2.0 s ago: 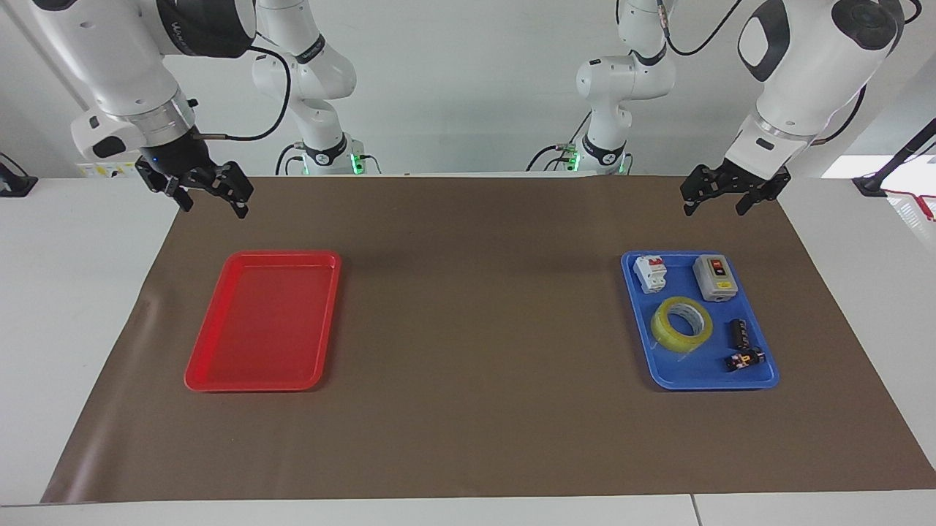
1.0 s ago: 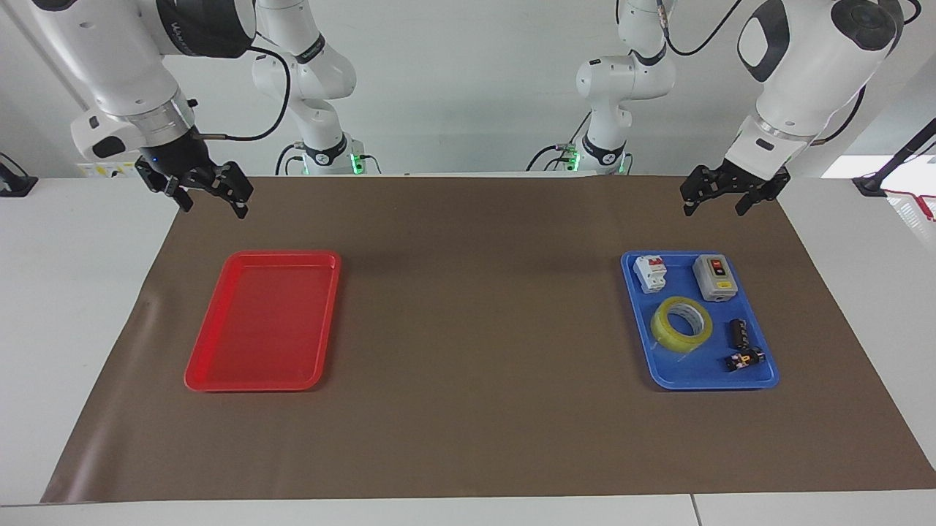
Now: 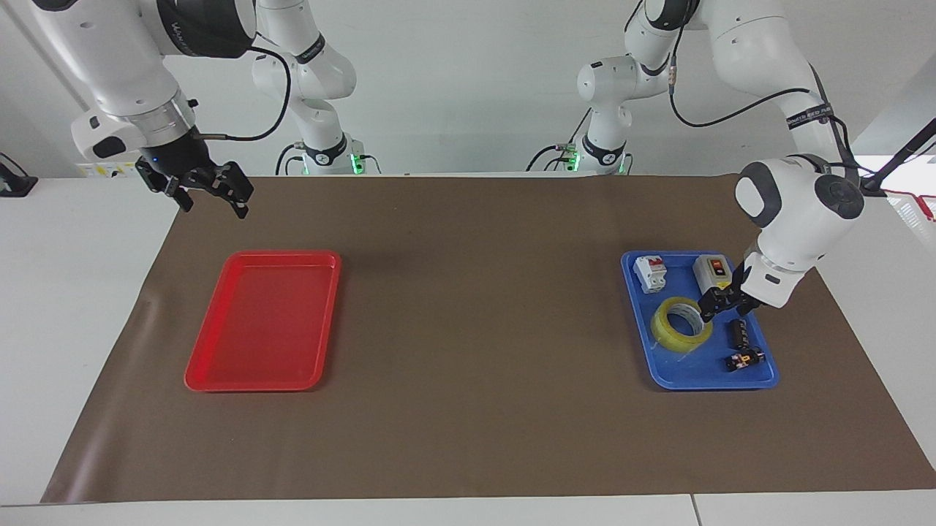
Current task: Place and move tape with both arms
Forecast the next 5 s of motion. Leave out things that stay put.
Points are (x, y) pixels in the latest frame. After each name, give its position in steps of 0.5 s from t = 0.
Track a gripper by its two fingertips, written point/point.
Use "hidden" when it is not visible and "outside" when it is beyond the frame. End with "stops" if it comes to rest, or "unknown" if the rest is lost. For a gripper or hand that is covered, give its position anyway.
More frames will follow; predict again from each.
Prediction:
yellow tape roll: (682, 324) (682, 324) (682, 324) (682, 320) (669, 307) (547, 300) (481, 310) (481, 318) stops
robot's left gripper: (706, 318)/(740, 312) (696, 319)/(724, 314) (692, 318)/(713, 314) (696, 318)/(704, 317) (694, 299)/(703, 297) (560, 292)/(569, 289) (495, 309)/(504, 306) (492, 317)/(510, 311) (580, 294)/(619, 278) (687, 218)/(732, 212) (691, 206)/(737, 201)
robot's right gripper: (189, 207)/(241, 214) (189, 207)/(241, 214) (189, 207)/(241, 214) (189, 207)/(241, 214) (189, 207)/(241, 214) (189, 207)/(241, 214) (189, 207)/(241, 214) (189, 207)/(241, 214) (191, 209)/(242, 214) (258, 222)/(311, 220) (382, 290)/(428, 288)

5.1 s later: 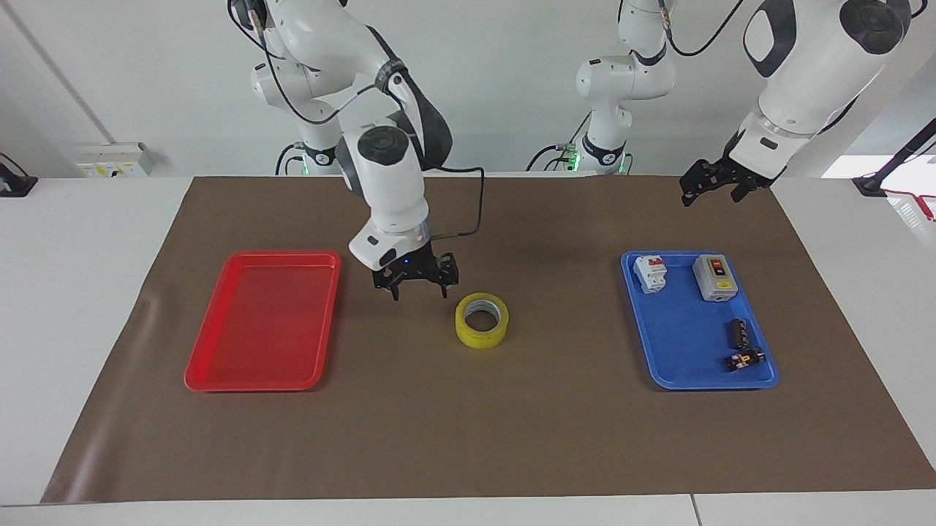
yellow tape roll: (481, 320) (481, 320) (481, 320) (457, 324) (338, 318) (275, 321) (272, 307) stops
robot's right gripper: (402, 300)/(446, 298) (439, 324)/(479, 321) (448, 332)/(472, 330) (443, 328)/(453, 328) (302, 327)/(313, 326) (247, 331)/(258, 329) (247, 318)/(257, 315) (247, 316)/(257, 314) (243, 316)/(256, 313) (214, 296)/(259, 293) (183, 206)/(234, 210)

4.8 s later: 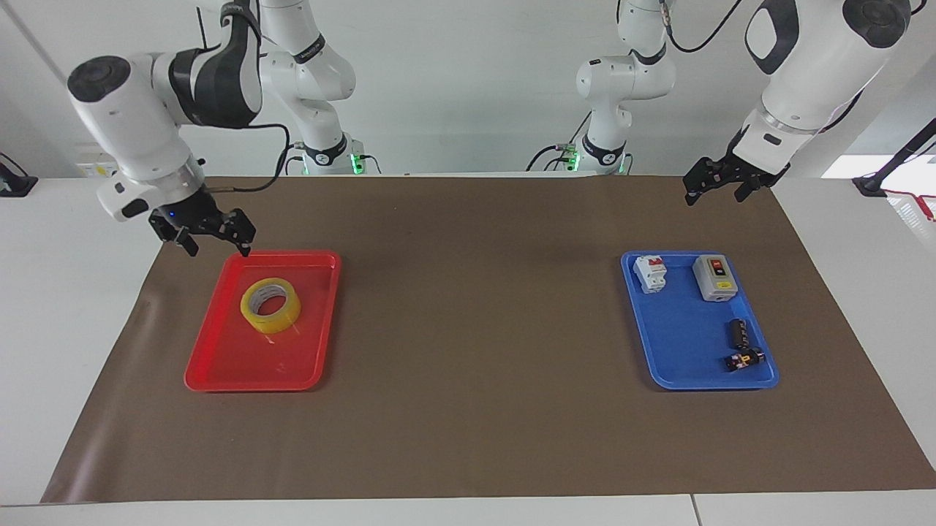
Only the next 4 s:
robot's right gripper: (196, 252)/(244, 253) (166, 172)/(219, 180) (176, 182)/(228, 189) stops

